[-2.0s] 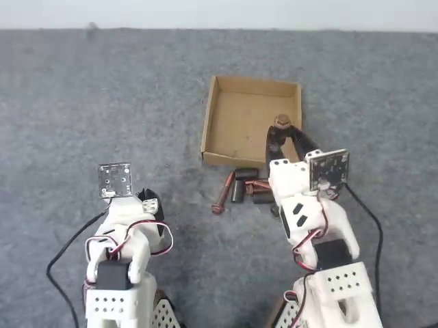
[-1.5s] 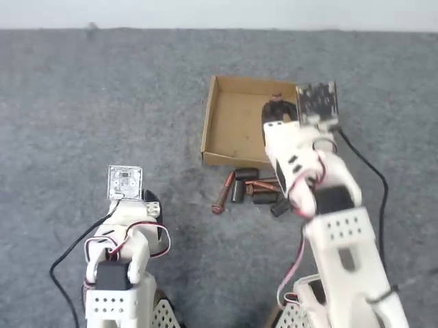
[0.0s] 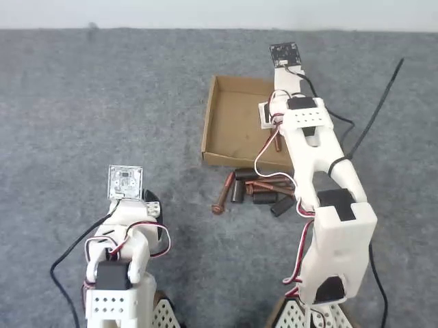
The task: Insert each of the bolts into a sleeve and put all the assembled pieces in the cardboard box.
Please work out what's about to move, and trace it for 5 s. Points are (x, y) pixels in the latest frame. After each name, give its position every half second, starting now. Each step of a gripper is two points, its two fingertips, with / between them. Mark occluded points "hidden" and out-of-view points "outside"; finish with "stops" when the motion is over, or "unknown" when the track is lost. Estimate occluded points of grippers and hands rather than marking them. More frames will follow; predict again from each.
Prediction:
black sleeve: (282, 206) (282, 206) (282, 206) (282, 206) (283, 207) (283, 208) (284, 210) (301, 206) (327, 199) (339, 198) (350, 198)
left gripper: (142, 191)/(147, 190) (142, 191)/(147, 190) (142, 191)/(147, 190) (142, 191)/(147, 190) (142, 191)/(147, 190) (142, 191)/(147, 190) (142, 191)/(147, 190) (142, 191)/(147, 190) (142, 191)/(147, 190) (140, 205)/(145, 205) (136, 216)/(141, 216)
right gripper: (266, 125)/(283, 122) (270, 123)/(291, 120) (272, 155)/(292, 155) (274, 186)/(294, 189) (275, 200)/(294, 204) (276, 202)/(294, 207) (277, 204)/(293, 209) (295, 201)/(309, 206) (322, 193)/(337, 199) (334, 193)/(348, 199) (345, 193)/(358, 199)

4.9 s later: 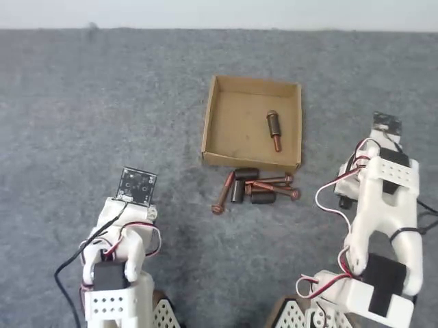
black sleeve: (348, 198) (357, 198) (357, 198) (363, 196) (366, 196) (367, 197) (368, 197) (370, 198) (371, 198) (373, 198) (378, 201)
left gripper: (138, 216)/(144, 217) (126, 214)/(131, 215) (164, 179)/(169, 182) (220, 174)/(227, 180) (260, 176)/(266, 187) (274, 182)/(277, 196) (281, 185)/(281, 200) (284, 185)/(284, 200) (287, 187)/(288, 196) (291, 181)/(294, 187) (291, 173)/(295, 178)
right gripper: (343, 193)/(357, 199) (352, 193)/(365, 200) (352, 193)/(365, 200) (358, 190)/(371, 198) (361, 191)/(374, 198) (362, 191)/(375, 199) (363, 191)/(376, 199) (366, 193)/(379, 200) (366, 193)/(379, 201) (368, 193)/(381, 200) (374, 195)/(386, 204)

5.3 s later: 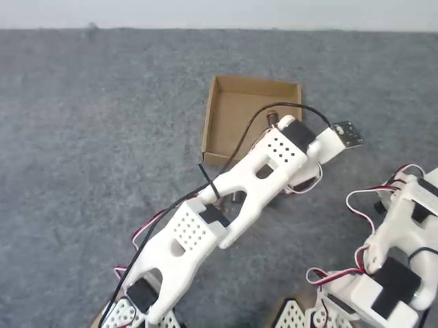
copper bolt: hidden hidden hidden hidden (161, 139) (144, 151) (121, 181) (113, 195) stops
black sleeve: (385, 204) (384, 204) (383, 204) (381, 203) (379, 201) (374, 198) (359, 192) hidden (351, 106) (337, 74) (312, 72)
left gripper: (291, 173)/(295, 178) (261, 150)/(267, 154) (231, 126)/(238, 130) (202, 126)/(209, 129) (173, 126)/(181, 129) (142, 138)/(150, 140) (117, 168)/(125, 168) (109, 183)/(116, 182) stops
right gripper: (381, 198)/(392, 208) (380, 198)/(391, 208) (379, 198)/(391, 208) (377, 197)/(389, 206) (375, 195)/(387, 204) (369, 192)/(381, 200) (354, 187)/(367, 194) (348, 161)/(363, 164) (344, 104)/(359, 104) (330, 72)/(345, 73) (305, 70)/(320, 70)

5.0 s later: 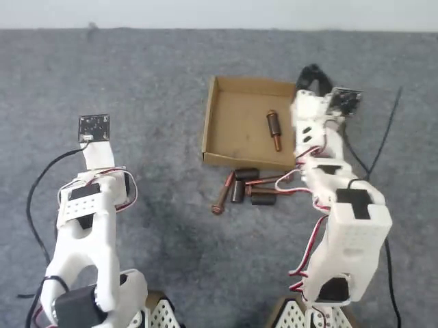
copper bolt: (113, 194) hidden hidden hidden hidden hidden hidden hidden (174, 114) (187, 124) (193, 139)
black sleeve: (312, 72) (268, 98) (248, 129) (235, 152) (223, 163) (221, 170) (220, 178) (218, 181) (217, 182) (214, 184) (211, 185)
left gripper: (109, 182)/(117, 182) (110, 182)/(118, 181) (110, 182)/(118, 181) (110, 182)/(118, 181) (110, 182)/(118, 181) (110, 182)/(118, 181) (125, 154)/(132, 154) (149, 126)/(156, 127) (168, 105)/(177, 106) (181, 119)/(190, 120) (187, 134)/(197, 136)
right gripper: (305, 70)/(320, 70) (260, 96)/(275, 95) (241, 128)/(256, 125) (228, 152)/(243, 147) (215, 163)/(230, 157) (214, 170)/(229, 164) (213, 178)/(227, 172) (211, 181)/(225, 174) (209, 182)/(224, 175) (207, 185)/(220, 177) (205, 186)/(218, 178)

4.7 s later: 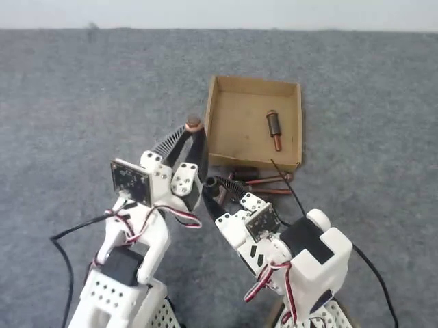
copper bolt: (195, 133) (192, 142) (197, 147) (201, 151) (204, 155) (203, 154) (203, 155) (206, 161) (210, 169) (214, 176) (217, 182)
left gripper: (190, 128)/(199, 131) (185, 138)/(196, 139) (190, 143)/(200, 145) (195, 148)/(205, 150) (198, 151)/(208, 154) (197, 150)/(207, 152) (197, 152)/(207, 154) (200, 158)/(210, 160) (203, 164)/(217, 169) (205, 168)/(224, 178) (206, 171)/(231, 185)

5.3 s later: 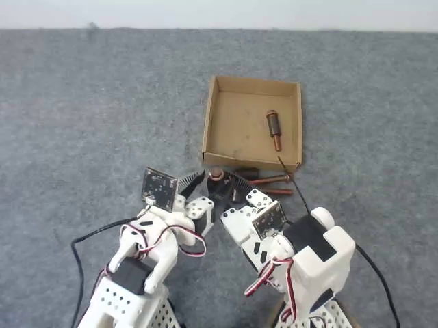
copper bolt: (217, 181) (217, 180) (227, 174) (228, 173) (230, 171) (242, 168) (256, 164) (264, 162) hidden hidden (284, 124)
black sleeve: (216, 182) (217, 181) (227, 174) (228, 172) (230, 170) (242, 166) (256, 161) (264, 159) hidden hidden hidden
left gripper: (205, 170)/(231, 183) (179, 150)/(192, 152) (146, 160)/(151, 161) (137, 173)/(142, 173) (128, 187)/(133, 186) (126, 189)/(131, 189) stops
right gripper: (209, 182)/(224, 174) (210, 181)/(225, 173) (220, 174)/(235, 166) (222, 172)/(237, 164) (224, 169)/(238, 161) (235, 167)/(250, 159) (249, 164)/(263, 158) (262, 156)/(277, 151) (274, 141)/(289, 137) (273, 126)/(288, 124) (277, 120)/(292, 118)

